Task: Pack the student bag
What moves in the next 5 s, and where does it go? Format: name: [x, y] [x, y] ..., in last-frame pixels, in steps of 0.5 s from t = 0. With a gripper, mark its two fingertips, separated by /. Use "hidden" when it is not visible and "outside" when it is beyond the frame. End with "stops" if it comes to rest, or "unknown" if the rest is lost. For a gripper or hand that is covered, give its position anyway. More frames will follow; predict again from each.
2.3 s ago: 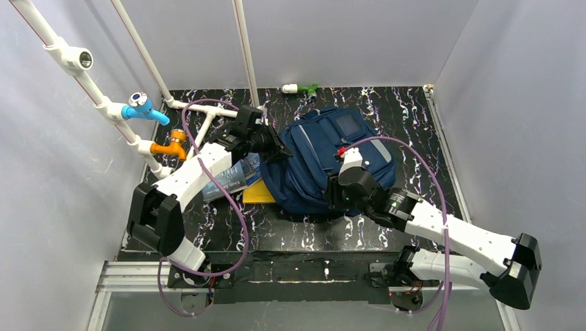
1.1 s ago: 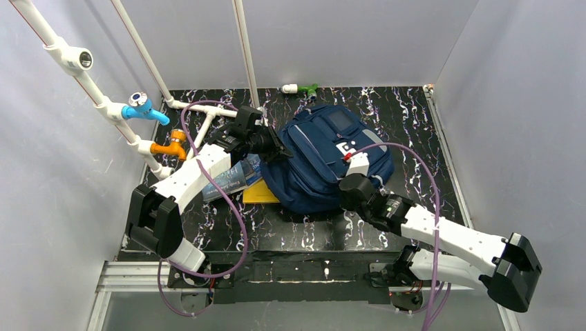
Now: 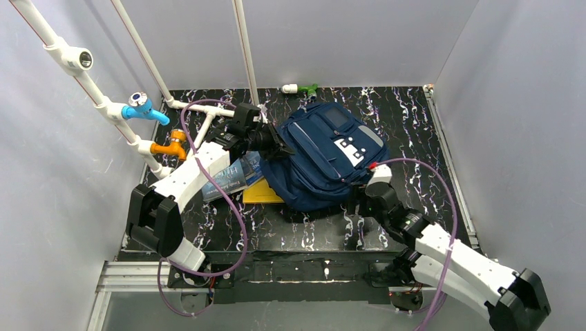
navy blue backpack: [324, 156] [327, 155] [330, 154] [338, 150] [345, 146] [345, 145] stops
robot's left gripper: [293, 153]/[293, 153] [296, 149]/[297, 149] [298, 147]/[299, 146] [298, 164]/[314, 164] [300, 180]/[320, 172] [315, 167]/[316, 166] [315, 161]/[316, 161] [315, 160]/[316, 159] stops
robot's right gripper: [347, 200]/[368, 199] [315, 194]/[336, 180] [330, 183]/[331, 183] [347, 168]/[347, 168] [346, 168]/[347, 168] [342, 168]/[352, 166] [359, 186]/[381, 187] [364, 186]/[374, 188] [365, 188]/[377, 191] [361, 187]/[378, 190] [363, 187]/[364, 187]

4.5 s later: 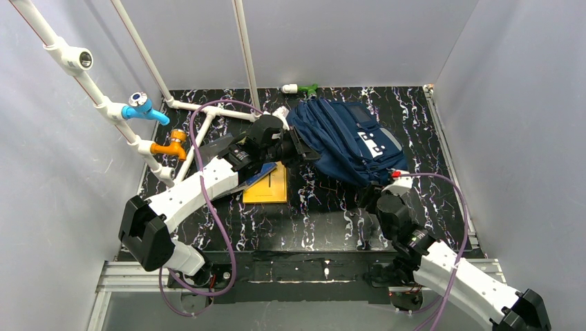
navy blue backpack: [346, 142] [346, 141] [345, 140] [350, 144] [347, 144] [350, 148] [352, 152] [353, 153] [354, 154] stops
robot's left gripper: [317, 157]/[318, 156] [317, 156]/[318, 156] [319, 155]/[320, 155] [321, 155]/[323, 155] [319, 155]/[320, 154] [322, 171]/[323, 171] [321, 172]/[322, 172] [319, 174]/[321, 174] [310, 177]/[323, 180] [329, 182]/[339, 182] [334, 181]/[342, 177]
robot's right gripper: [362, 189]/[378, 192] [360, 185]/[370, 187] [356, 189]/[356, 189] [328, 171]/[329, 171] [322, 166]/[330, 166] [335, 169]/[353, 162] [340, 177]/[349, 172] [342, 171]/[343, 171] [348, 170]/[348, 170] stops

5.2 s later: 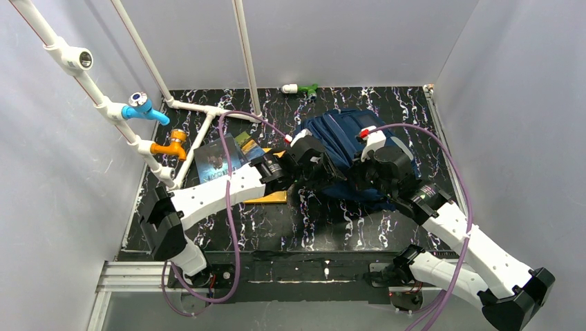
robot's left gripper: [334, 181]/[342, 177] [336, 177]/[338, 176] [339, 176]/[341, 175] [345, 173]/[345, 173] [335, 171]/[335, 171] [333, 172]/[333, 172] [325, 180]/[325, 180] [314, 183]/[314, 183] [315, 181]/[315, 181] [309, 194]/[323, 181] [316, 173]/[335, 185]
robot's right gripper: [348, 170]/[349, 170] [349, 171]/[349, 171] [350, 172]/[350, 172] [352, 172]/[352, 172] [353, 173]/[353, 173] [349, 176]/[349, 176] [343, 178]/[343, 178] [333, 183]/[333, 183] [335, 183]/[335, 183] [351, 185]/[351, 185] [354, 180]/[354, 180]

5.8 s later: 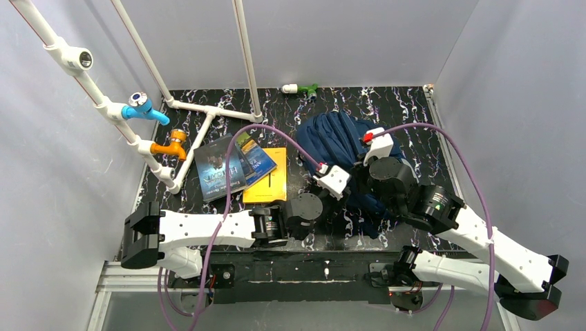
navy blue backpack: [354, 162] [355, 162] [359, 160] [367, 166] [371, 169] [367, 163] [361, 152] [354, 145] [347, 145] [341, 144] [340, 144]
robot's left gripper: [337, 177]/[346, 185] [341, 179]/[348, 184] [343, 177]/[344, 178] [332, 174]/[332, 174] [315, 168]/[337, 181] [309, 161]/[333, 163] [314, 164]/[314, 164] [312, 169]/[312, 169] [315, 179]/[315, 179] stops
robot's right gripper: [353, 169]/[353, 169] [353, 169]/[353, 169] [358, 165]/[358, 165] [357, 176]/[357, 176] [359, 183]/[359, 183] [352, 190]/[353, 190] [352, 182]/[352, 182] [343, 166]/[360, 158] [358, 174]/[380, 170] [367, 182]/[373, 181] [360, 179]/[371, 177]

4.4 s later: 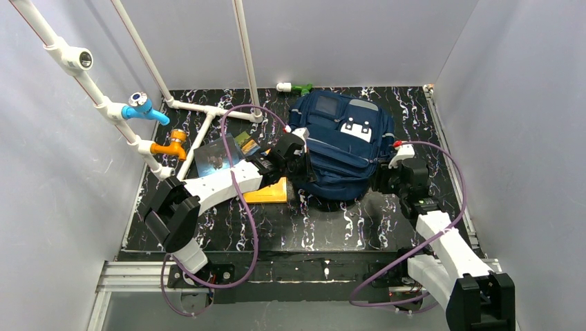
robot's left gripper: [316, 178]/[316, 178] [317, 179]/[317, 179] [319, 181]/[319, 181] [318, 179]/[329, 183] [334, 154]/[351, 168] [339, 160]/[351, 171] [344, 164]/[344, 164] stops
robot's right gripper: [369, 177]/[380, 176] [364, 183]/[372, 182] [354, 179]/[370, 176] [358, 170]/[363, 170] [358, 169]/[360, 169] [358, 169]/[360, 169] [354, 170]/[362, 169] [354, 169]/[366, 166] [355, 174]/[366, 172] [353, 178]/[360, 176] [352, 184]/[356, 183]

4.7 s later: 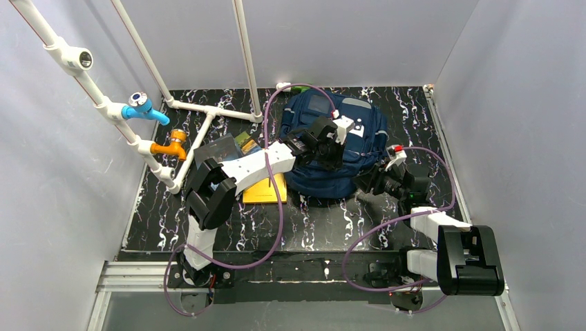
navy blue backpack: [333, 144] [333, 144] [333, 144] [333, 144] [333, 144] [333, 144] [333, 144] [334, 143] [337, 145] [341, 152] [357, 158]
robot's left gripper: [340, 163]/[340, 163] [339, 164]/[339, 164] [339, 164]/[339, 164] [339, 163]/[339, 164] [339, 164]/[339, 164] [339, 164]/[339, 164] [339, 163]/[339, 164] [346, 161]/[346, 161] [338, 157]/[351, 163] [298, 172]/[312, 174] [305, 188]/[315, 187]
robot's right gripper: [353, 178]/[360, 176] [352, 184]/[356, 184] [356, 180]/[356, 180] [353, 181]/[365, 181] [350, 184]/[362, 181] [348, 181]/[354, 178] [351, 180]/[352, 180] [347, 179]/[348, 179] [361, 187]/[361, 187] [362, 194]/[363, 194] [366, 196]/[367, 196]

